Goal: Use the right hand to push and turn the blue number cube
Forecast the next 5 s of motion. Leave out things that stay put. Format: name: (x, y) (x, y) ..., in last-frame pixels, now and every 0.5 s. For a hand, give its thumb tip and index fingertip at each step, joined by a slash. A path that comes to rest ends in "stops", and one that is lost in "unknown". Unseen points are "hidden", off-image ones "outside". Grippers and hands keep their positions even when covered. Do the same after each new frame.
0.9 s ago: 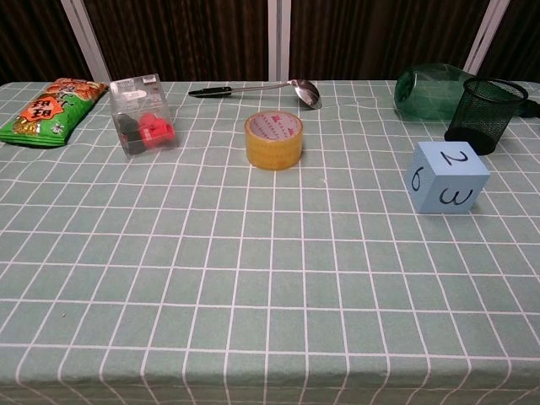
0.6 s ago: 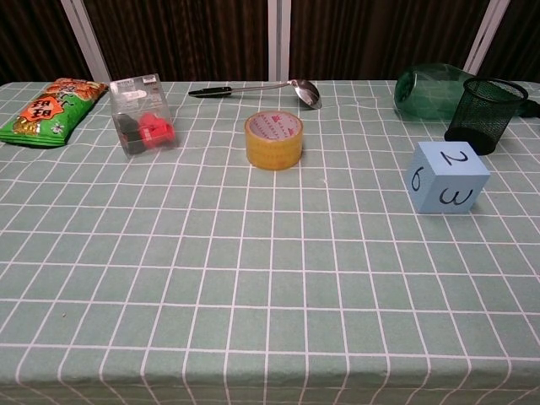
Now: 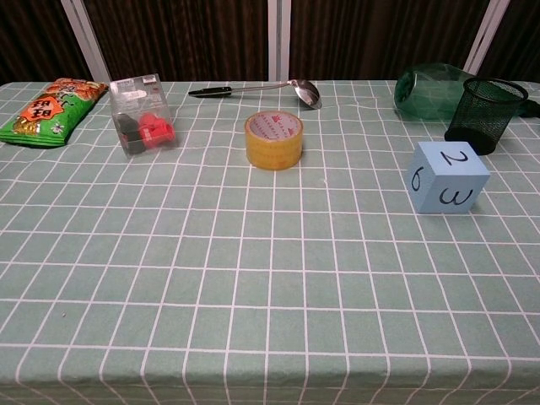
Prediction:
blue number cube: (446, 177) (446, 177) (446, 177) (446, 177) (439, 175) (420, 175) (398, 180) (391, 183) (387, 184) (387, 187) (392, 193)
right robot hand: outside outside (538, 201)/(535, 148) (538, 194)/(470, 145) (528, 191)/(452, 144) (497, 179)/(423, 140) (464, 174)/(391, 143) (454, 172)/(377, 148) (437, 170)/(359, 151) (431, 172)/(351, 155) (431, 175)/(353, 162)

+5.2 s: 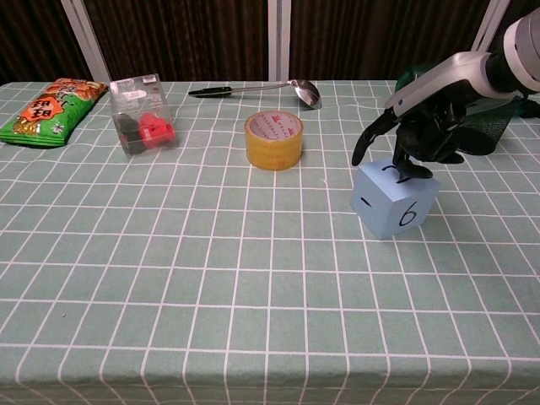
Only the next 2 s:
blue number cube: (395, 196) (404, 204) (413, 215) (418, 219) (424, 220)
right robot hand: (430, 175)/(354, 165) (436, 175)/(370, 180) (448, 195)/(381, 204) (459, 203)/(390, 216) (455, 195)/(381, 203)

